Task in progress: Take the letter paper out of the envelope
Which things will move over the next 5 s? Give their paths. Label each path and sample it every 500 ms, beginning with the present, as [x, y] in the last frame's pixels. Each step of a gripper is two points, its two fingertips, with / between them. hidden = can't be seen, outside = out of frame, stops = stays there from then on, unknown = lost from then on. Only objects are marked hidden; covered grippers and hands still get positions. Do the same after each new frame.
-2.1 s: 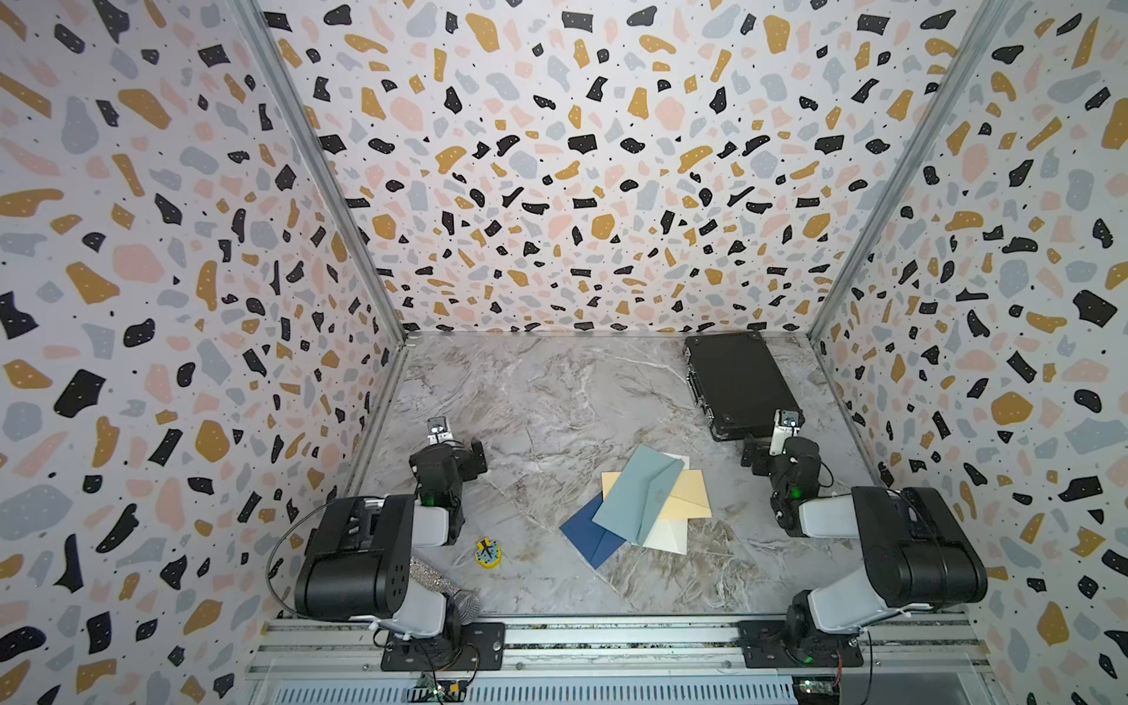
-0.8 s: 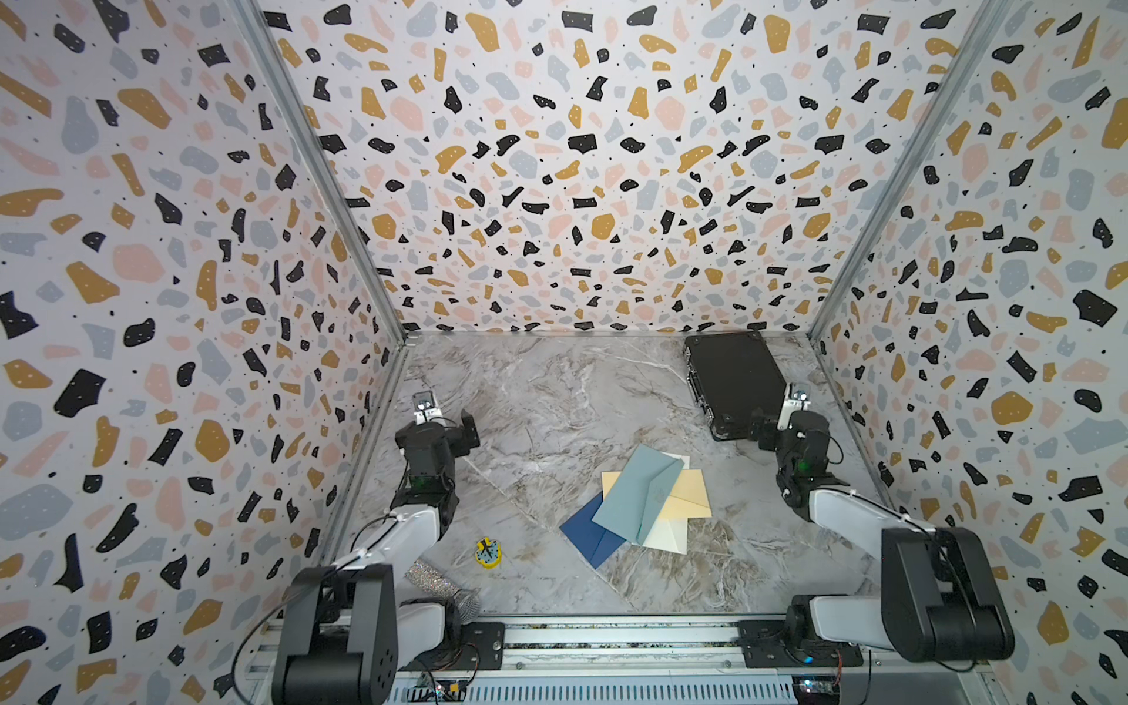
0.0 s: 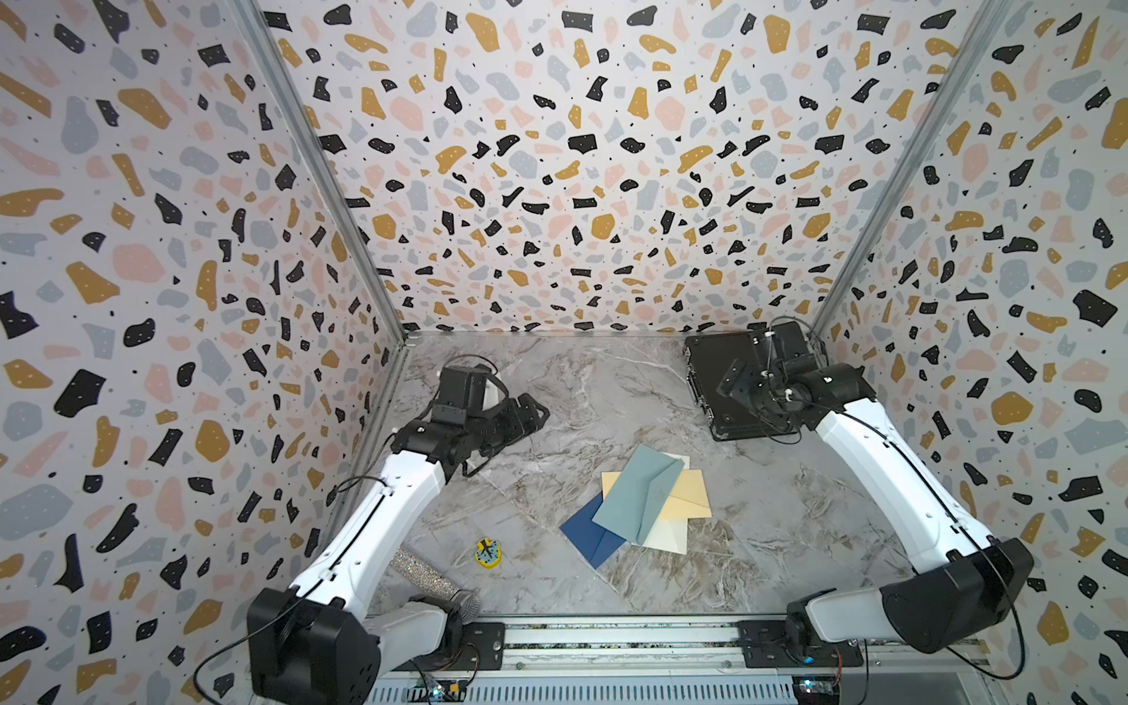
grey-green envelope: [638, 493] [638, 493] [638, 493] [640, 485] [645, 458] [637, 430] [623, 402] [616, 385] [614, 368] [614, 361] [615, 359]
white letter paper with blue border: hidden hidden hidden hidden hidden hidden [620, 400] [614, 385] [612, 368] [613, 361] [615, 359]
left gripper: [545, 411]/[534, 428] [576, 481]/[565, 496] [590, 479]/[580, 493] [594, 473]/[582, 487] [607, 453]/[587, 469] [610, 423]/[594, 436] [610, 390]/[602, 399] [606, 374]/[604, 379] [602, 356]/[602, 360] [602, 350]/[602, 354] [604, 347]/[604, 350]
right gripper: [730, 368]/[721, 391] [660, 453]/[671, 469] [638, 486]/[671, 495] [640, 483]/[662, 490] [649, 448]/[658, 454] [650, 421]/[653, 425] [647, 396]/[647, 400] [640, 385]/[640, 388] [639, 372]/[639, 375] [636, 366]/[636, 369] [630, 372]/[630, 375]

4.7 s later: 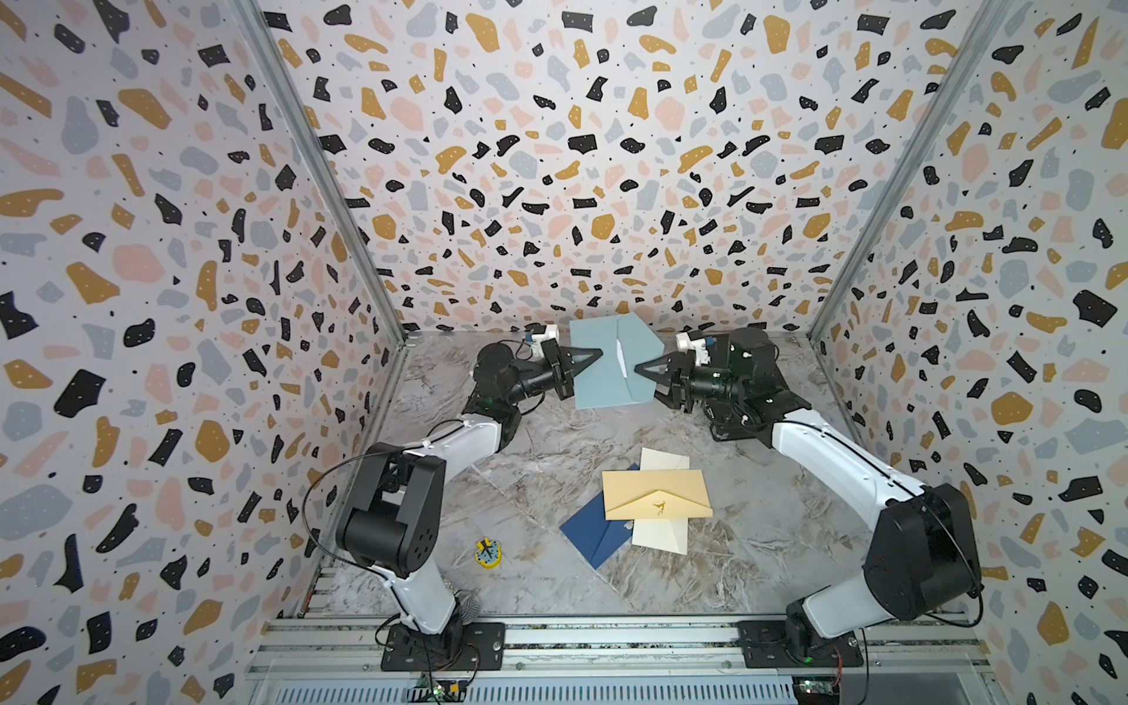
grey-green envelope: [615, 361] [615, 358] [621, 359] [633, 375] [663, 374] [662, 379] [650, 380] [643, 379] [642, 379] [651, 387] [693, 403]
white letter paper with blue border: [613, 361] [615, 358] [621, 359] [631, 374] [661, 374] [660, 375] hidden hidden hidden hidden [631, 370]
left gripper: [603, 351]/[603, 354] [605, 346]/[605, 349] [608, 348]/[608, 352] [610, 358]/[608, 363] [619, 356]/[612, 370] [646, 360]/[635, 374] [650, 368]/[642, 380] [645, 376]/[640, 384] [642, 379]/[638, 384] [640, 376]/[638, 380] [623, 368]/[621, 371]
right gripper: [634, 367]/[634, 370] [628, 374]/[628, 377] [632, 373]/[632, 376] [644, 386]/[644, 390] [675, 389]/[676, 394] [673, 396]/[675, 401] [661, 404]/[663, 410] [653, 411]/[655, 416] [649, 411]/[651, 416] [655, 414]/[656, 419] [694, 419]/[696, 424]

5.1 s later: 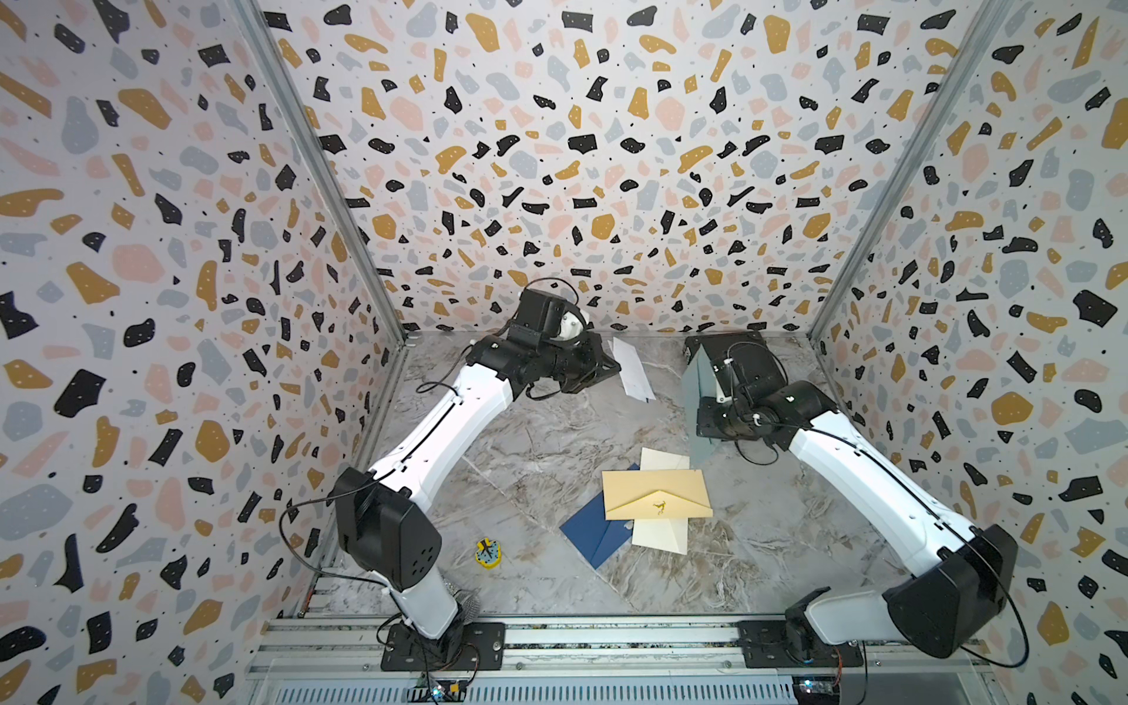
grey-green envelope: [700, 405] [769, 483] [772, 495] [760, 481] stops
white letter paper with blue border: [631, 370] [647, 411] [657, 423] [657, 423] [661, 412] [666, 399] [668, 393] [670, 392] [671, 386] [671, 383] [679, 377]
left gripper: [620, 367]/[619, 370] [634, 404]/[633, 407] [643, 418]/[641, 421] [643, 418]/[641, 421] [645, 407]/[643, 411] [650, 393]/[648, 397] [652, 388]/[651, 391] [654, 386]/[652, 390] [655, 383]/[654, 387] [657, 382]/[655, 386] [648, 370]/[642, 391]
right gripper: [700, 419]/[702, 425] [765, 478]/[769, 483] [777, 495]/[781, 499] [782, 499]/[797, 508] [770, 425]/[782, 451] [714, 407]/[718, 432] [691, 400]/[693, 424] [694, 396]/[696, 420] [680, 388]/[683, 410] [667, 386]/[673, 400] [669, 386]/[673, 392]

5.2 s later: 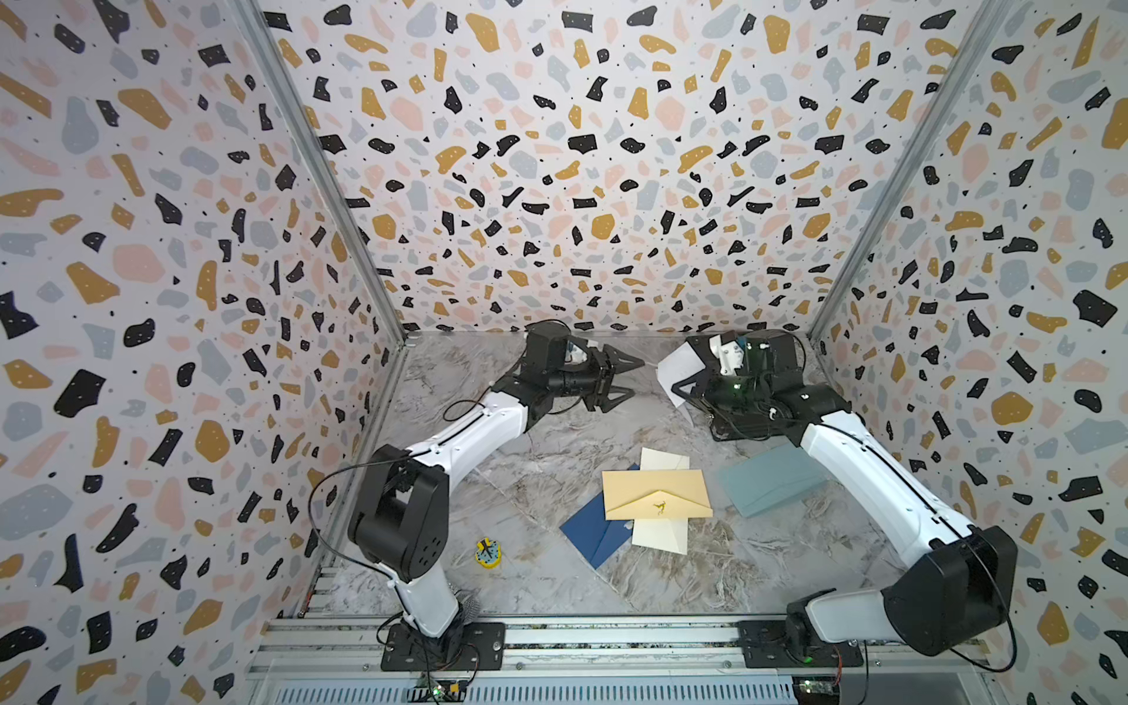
white letter paper with blue border: [682, 374] [661, 405] [651, 404] [645, 401] [644, 403] [644, 406] [642, 407] [637, 406] [632, 412] [620, 417] [585, 411]
left gripper: [643, 363]/[634, 393] [628, 381]/[608, 415] [628, 401]/[610, 426] [630, 414]/[616, 432] [628, 416]/[620, 429] [622, 415]/[617, 425] [613, 416]/[613, 423] [613, 406]/[613, 410] [612, 400]/[612, 404] [604, 397]/[604, 400] [567, 398]/[566, 402]
right gripper: [671, 386]/[673, 390] [671, 417]/[675, 423] [648, 426]/[649, 431] [643, 423]/[643, 429] [642, 419]/[642, 424] [644, 417]/[643, 422] [645, 415]/[643, 420] [651, 418]/[649, 424] [642, 431]/[637, 442] [635, 439]/[626, 455] [656, 425]/[638, 441]

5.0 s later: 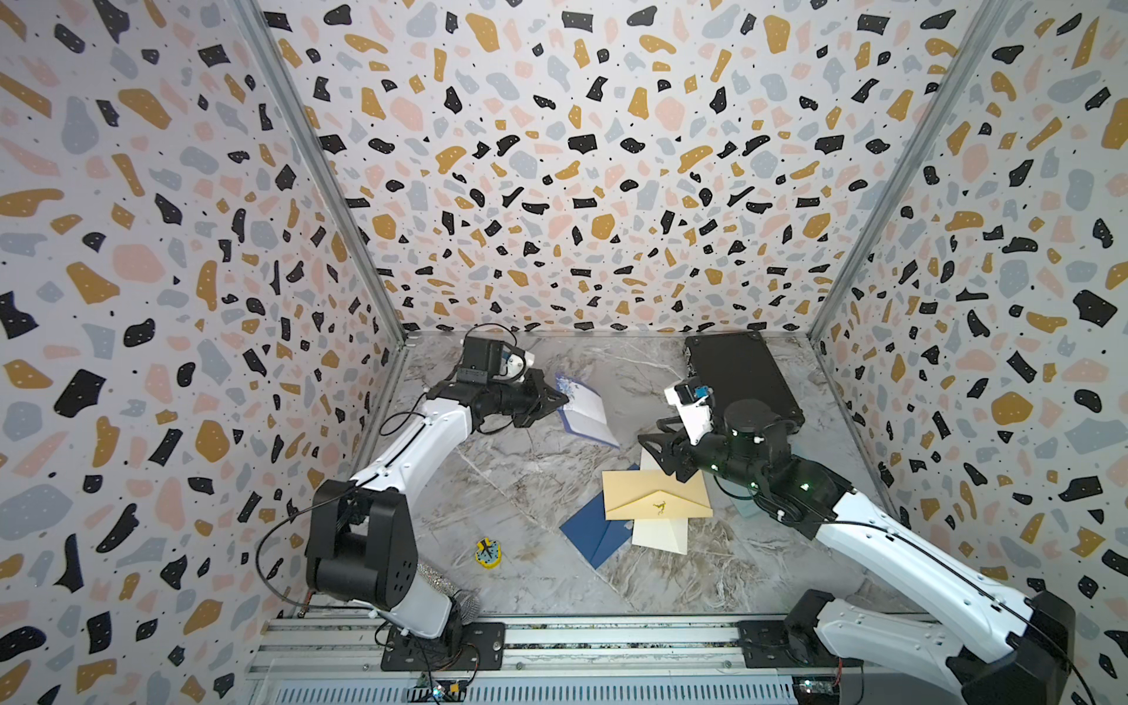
white letter paper with blue border: [585, 411] [524, 456] [530, 462] [531, 461] [543, 464] [548, 460] [548, 458] [536, 487] [526, 489] [518, 486] [511, 485]
left gripper: [567, 398]/[566, 402] [522, 444]/[520, 451] [519, 457]/[517, 463] [521, 453]/[519, 460] [526, 459]/[524, 466] [527, 460]/[525, 467] [525, 460]/[524, 467] [520, 472]/[518, 478] [514, 476]/[510, 482] [508, 471]/[500, 481] [504, 472]/[489, 486]
right gripper: [656, 425]/[638, 441] [665, 453]/[650, 464] [664, 454]/[650, 465] [656, 454]/[643, 466] [619, 454]/[609, 467] [577, 468]/[570, 478] [562, 455]/[557, 464] [539, 497]/[533, 507] [540, 503]/[535, 512] [558, 484]/[552, 494] [604, 467]/[609, 483]

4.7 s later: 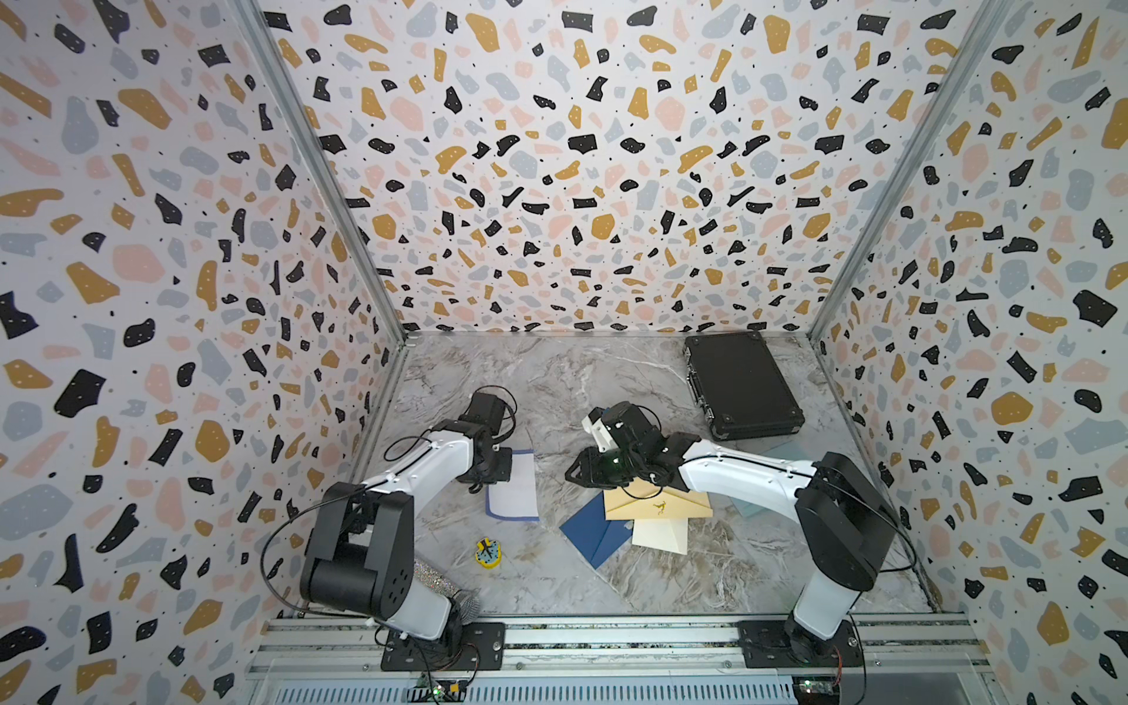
tan yellow envelope: [656, 493] [656, 493] [656, 493] [656, 493] [656, 493] [652, 489] [650, 468] [643, 402] [631, 384] [623, 376] [621, 373]
left gripper: [506, 471]/[493, 483] [503, 473]/[486, 488] [531, 459]/[516, 476] [563, 467]/[550, 484] [571, 483]/[558, 498] [572, 486]/[558, 501] [579, 472]/[565, 486] [603, 415]/[581, 431] [608, 396]/[597, 405] [609, 384]/[606, 389] [607, 375]/[605, 380]
right gripper: [573, 465]/[566, 478] [624, 468]/[638, 486] [647, 473]/[674, 497] [650, 484]/[675, 512] [652, 498]/[668, 520] [657, 506]/[664, 517] [668, 486]/[673, 491] [664, 404]/[664, 410] [655, 383]/[655, 387] [649, 376]/[649, 379] [647, 377]/[647, 381]

